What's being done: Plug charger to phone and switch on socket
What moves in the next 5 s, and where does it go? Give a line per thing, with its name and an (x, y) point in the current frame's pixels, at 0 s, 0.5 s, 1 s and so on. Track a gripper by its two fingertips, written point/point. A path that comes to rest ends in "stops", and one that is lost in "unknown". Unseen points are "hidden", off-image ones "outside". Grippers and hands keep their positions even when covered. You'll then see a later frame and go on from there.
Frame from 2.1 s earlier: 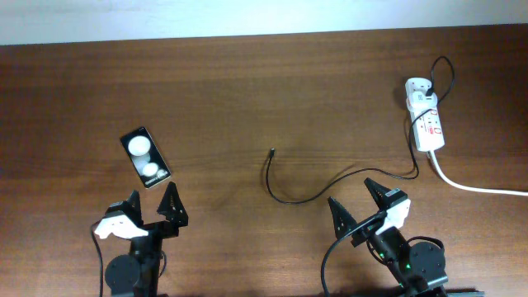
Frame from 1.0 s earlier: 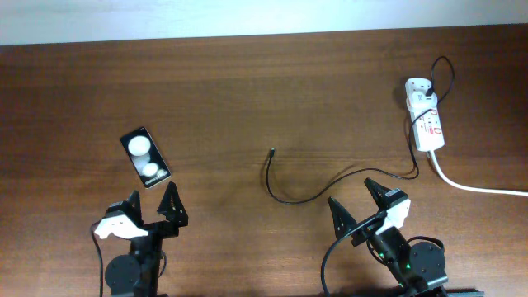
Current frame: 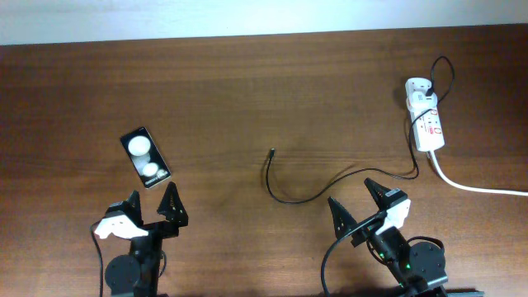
robot's left gripper: (137, 192)/(171, 183) (137, 192)/(171, 183) (132, 183)/(172, 178) (110, 157)/(153, 141) (121, 156)/(161, 140) (121, 160)/(155, 137) (127, 158)/(159, 137) (132, 166)/(161, 144) (132, 164)/(160, 141) (131, 166)/(157, 144) (133, 163)/(155, 146)

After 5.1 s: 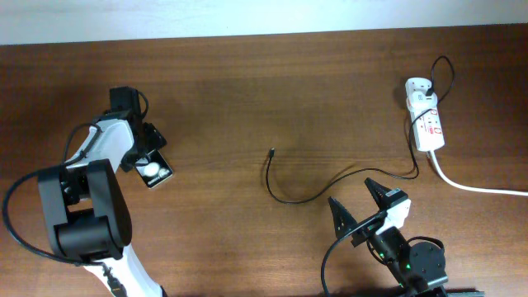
black smartphone: (146, 158) (145, 159) (145, 161) (147, 160) (147, 161) (192, 145) (248, 125) (266, 137) (262, 149) (262, 158) (247, 148)
robot's left gripper: (133, 163)/(155, 147) (132, 170)/(157, 153) (130, 173)/(157, 154) (138, 176)/(165, 153) (141, 173)/(162, 155) (161, 161)/(183, 146) (235, 128)/(261, 121) (255, 139)/(281, 132) (254, 152)/(279, 142) (257, 170)/(280, 153) (248, 165)/(266, 142)

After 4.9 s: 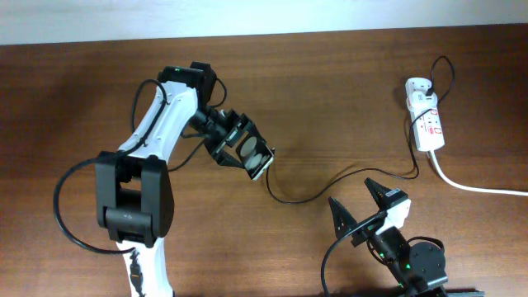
black smartphone: (248, 148) (245, 148) (237, 148) (237, 147) (237, 147) (237, 147) (236, 146) (234, 147) (252, 142) (284, 129) (286, 121)
robot's left gripper: (247, 165)/(265, 142) (243, 165)/(261, 142) (232, 159)/(254, 141) (232, 158)/(254, 140) (232, 158)/(253, 140) (232, 158)/(253, 140) (233, 158)/(252, 137) (234, 156)/(252, 135) (225, 163)/(253, 135) (190, 156)/(225, 134) (239, 148)/(262, 135)
robot's right gripper: (331, 198)/(365, 180) (331, 198)/(365, 180) (328, 200)/(360, 182) (319, 214)/(337, 195) (300, 198)/(319, 189) (258, 169)/(285, 164) (250, 159)/(273, 162) (244, 149)/(258, 153) (257, 151)/(257, 151) (314, 118)/(314, 118) (312, 125)/(312, 125)

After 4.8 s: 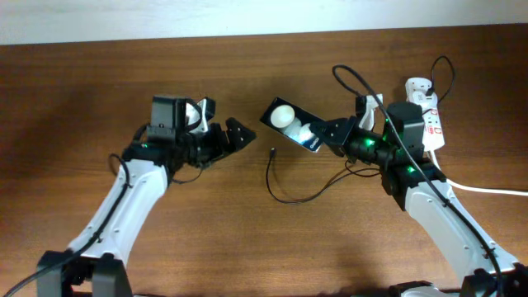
black smartphone: (293, 125) (275, 117) (257, 109) (247, 105) (238, 107) (230, 109) (260, 114) (267, 125) (267, 128) stops
robot's left gripper: (230, 148)/(254, 134) (243, 127)/(263, 112) (246, 115)/(261, 98) (246, 108)/(252, 100) (248, 103)/(249, 102) (227, 107)/(227, 106) (261, 109)/(261, 109) (266, 124)/(266, 123) stops
robot's right gripper: (312, 126)/(312, 127) (295, 118)/(295, 118) (269, 115)/(270, 115) (267, 113)/(267, 113) (259, 111)/(263, 128) (279, 142)/(298, 154) (316, 179)/(350, 188) (330, 194)/(367, 203) stops

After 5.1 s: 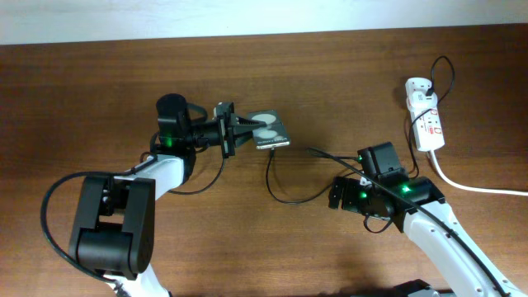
black smartphone: (267, 130) (265, 127) (253, 124) (214, 115) (184, 111) (170, 111) (183, 112) (217, 113) (247, 115) (257, 113) (269, 107)
black charger cable: (385, 172) (385, 172) (385, 172) (385, 172) (385, 172) (385, 172) (389, 173) (397, 176) (405, 178) (403, 178) (393, 173)
robot's left gripper: (265, 128)/(265, 127) (265, 125)/(265, 124) (249, 122)/(249, 122) (212, 112)/(212, 111) (181, 110)/(181, 110) (169, 111)/(169, 111) (169, 111)/(169, 111) (191, 111)/(191, 110) (251, 114)/(251, 113) (258, 110)/(258, 109) (268, 106)/(268, 105)
robot's right gripper: (331, 196)/(368, 204) (331, 196)/(368, 204) (319, 193)/(354, 202) (286, 180)/(317, 179) (255, 164)/(286, 161) (260, 165)/(282, 165) (274, 163)/(274, 163) (294, 165)/(294, 165) (317, 190)/(317, 190) (305, 194)/(305, 194) (289, 174)/(289, 174)

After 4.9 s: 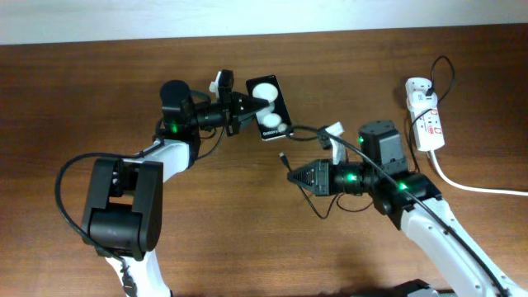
robot's right gripper: (290, 176)/(290, 176) (292, 161)/(292, 161) (286, 159)/(286, 159) (284, 161)/(284, 161) (282, 162)/(282, 162) (282, 161)/(282, 161) (282, 159)/(282, 159) (284, 157)/(284, 157) (284, 156)/(284, 156) (284, 152)/(284, 152) (279, 150)/(279, 150)

